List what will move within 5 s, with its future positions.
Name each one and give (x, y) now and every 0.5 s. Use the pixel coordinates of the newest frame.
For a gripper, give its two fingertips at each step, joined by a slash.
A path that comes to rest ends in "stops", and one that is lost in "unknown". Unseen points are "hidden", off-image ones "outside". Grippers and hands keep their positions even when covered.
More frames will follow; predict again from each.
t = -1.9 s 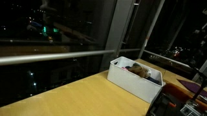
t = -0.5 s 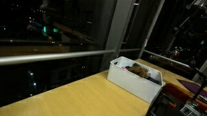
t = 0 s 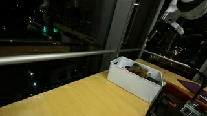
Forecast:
brown plush horse: (138, 71) (138, 71) (139, 72) (142, 64) (144, 55) (143, 44) (137, 38) (134, 55) (130, 81) (127, 98) (127, 98)
gripper: (152, 47)/(147, 45) (142, 62)/(135, 62) (142, 72)/(135, 73) (142, 73)/(137, 74) (140, 64)/(139, 64) (143, 45)/(142, 44) (128, 41)/(127, 40) (122, 55)/(121, 55) (132, 54)/(133, 54) (148, 57)/(151, 59) (150, 64)/(152, 69)

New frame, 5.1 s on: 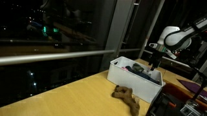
navy blue garment: (143, 76) (143, 76) (143, 76) (141, 76) (141, 75) (142, 69) (142, 64) (139, 59) (121, 53) (103, 48) (110, 66)
white sock: (147, 73) (147, 73) hidden hidden hidden hidden hidden (160, 56) (147, 47) (133, 38) (135, 54)
red plush radish with green leaves: (140, 70) (140, 70) (140, 70) (140, 71) (140, 71) (142, 73) (144, 75) (145, 76) stops
gripper: (150, 65)/(152, 70) (144, 70)/(147, 76) (143, 74)/(145, 80) (139, 77)/(141, 82) (143, 78)/(143, 79) (153, 74)/(154, 75) (160, 64)/(161, 65) (150, 54)/(151, 54) (133, 36)/(135, 36) (115, 33)/(115, 34) (122, 58)/(122, 58)

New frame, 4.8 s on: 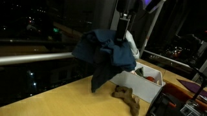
navy blue garment: (105, 56) (116, 81) (109, 103) stops
white sock: (132, 45) (138, 68) (124, 110) stops
gripper: (118, 47)/(117, 48) (126, 68)/(126, 69) (127, 66)/(126, 70) (129, 59)/(127, 63) (137, 57)/(135, 61) (137, 59)/(136, 62) (135, 62)/(134, 66) (131, 69)/(130, 73) (128, 76)/(127, 80) (128, 79)/(127, 82) (129, 78)/(128, 80)

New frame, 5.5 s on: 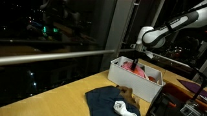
pink shirt with orange print: (133, 71) (139, 61) (139, 40) (137, 14) (133, 1) (115, 22) (113, 54) (106, 80) (97, 104) (96, 107) (96, 108)
lilac checkered garment: hidden (128, 69) (128, 59) (121, 46) (108, 44) (98, 64) (101, 83) (96, 87) (90, 89) stops
peach garment: (145, 79) (150, 75) (148, 68) (144, 58) (135, 58) (121, 71) (119, 85) (115, 84) (110, 81) stops
white towel: hidden hidden (149, 53) (150, 35) (145, 25) (133, 47) (128, 72) (123, 85) (118, 95) (117, 96) (117, 97)
red plush radish with green leaves: (147, 75) hidden hidden (139, 74) stops
gripper: (132, 71)/(132, 71) (140, 56)/(140, 56) (140, 34)/(140, 34) (138, 4)/(138, 4) outside (115, 12)/(115, 12) (113, 45)/(113, 45) (115, 60)/(115, 60) (120, 63)/(118, 64) (130, 54)/(127, 55) (139, 53)/(139, 55)

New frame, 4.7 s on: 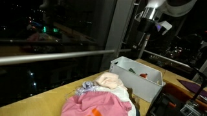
gripper: (135, 52)/(132, 53) (143, 56)/(144, 59) (149, 61)/(151, 66) (147, 65)/(149, 70) (142, 66)/(144, 71) (140, 68)/(143, 73) (140, 68)/(143, 73) (144, 68)/(149, 73) (149, 66)/(156, 72) (143, 64)/(149, 70) (144, 67)/(150, 72)

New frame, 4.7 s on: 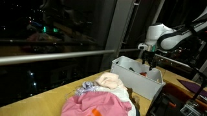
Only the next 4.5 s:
red plush radish with green leaves: (139, 73) (139, 73) (139, 73) (139, 73) (139, 74) (139, 74) (138, 65) (134, 60) (125, 62) (117, 65)
gripper: (143, 64)/(150, 70) (143, 68)/(149, 74) (141, 73)/(147, 78) (141, 70)/(147, 75) (140, 74)/(146, 79) (140, 76)/(143, 78) (141, 67)/(141, 68) (138, 51)/(139, 52) (127, 42)/(127, 42) (118, 57)/(119, 58)

